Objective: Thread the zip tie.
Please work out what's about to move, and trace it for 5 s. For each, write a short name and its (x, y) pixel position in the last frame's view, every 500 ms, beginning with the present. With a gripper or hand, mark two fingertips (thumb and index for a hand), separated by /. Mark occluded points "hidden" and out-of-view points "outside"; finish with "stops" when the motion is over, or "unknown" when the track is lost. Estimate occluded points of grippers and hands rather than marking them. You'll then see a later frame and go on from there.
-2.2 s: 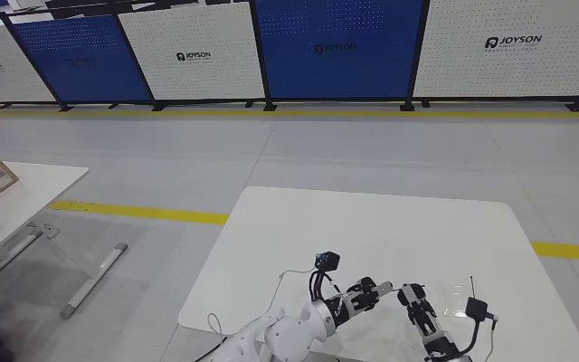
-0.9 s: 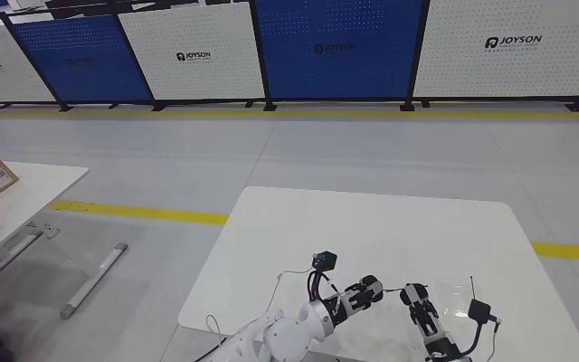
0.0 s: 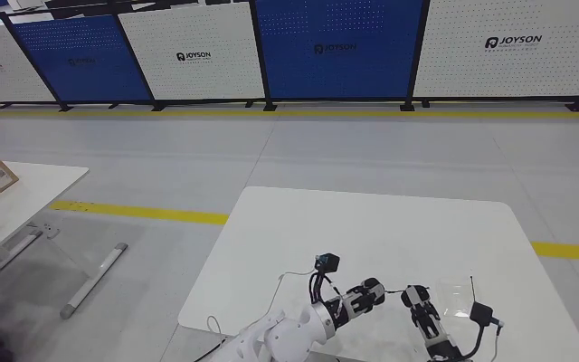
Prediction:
black zip tie: (405, 291) (405, 291) (406, 291) (404, 289) (393, 274) (384, 263) (383, 263) (387, 267) (391, 271) (394, 275) (398, 279)
robot's left gripper: (386, 285)/(386, 285) (386, 287)/(387, 287) (385, 287)/(390, 287) (386, 286)/(387, 286) (376, 269)/(376, 269) (370, 262)/(370, 262) (367, 260)/(367, 260) (372, 265)/(372, 265) (377, 270)/(378, 270) (385, 278)/(385, 278) (381, 275)/(381, 275)
robot's right gripper: (408, 285)/(408, 285) (408, 286)/(408, 286) (409, 285)/(409, 285) (407, 285)/(408, 285) (397, 288)/(405, 292) (400, 289)/(414, 294) (387, 295)/(422, 296) (370, 301)/(412, 294) (378, 293)/(420, 291) (381, 288)/(402, 286) (380, 289)/(398, 286)

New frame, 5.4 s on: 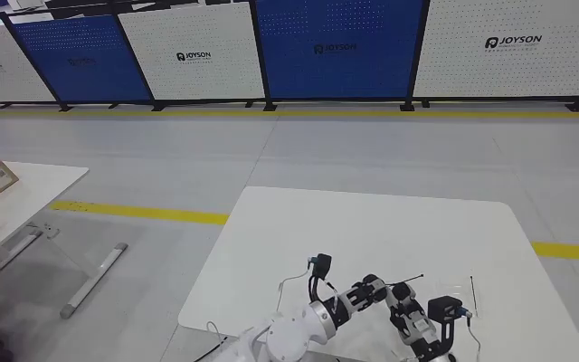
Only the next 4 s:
black zip tie: (402, 281) (404, 285) (397, 284) (398, 285) (398, 285) (392, 285) (385, 285) (375, 276) (364, 264)
robot's left gripper: (385, 279)/(385, 279) (387, 282)/(387, 282) (386, 282)/(386, 282) (389, 282)/(389, 282) (391, 281)/(392, 281) (387, 275)/(387, 275) (385, 274)/(385, 274) (378, 267)/(378, 267) (359, 255)/(359, 255)
robot's right gripper: (382, 287)/(396, 284) (383, 285)/(393, 284) (388, 284)/(389, 284) (386, 285)/(386, 285) (384, 288)/(384, 287) (381, 289)/(382, 289) (382, 288)/(382, 288) (393, 283)/(407, 282) (460, 296)/(488, 300)

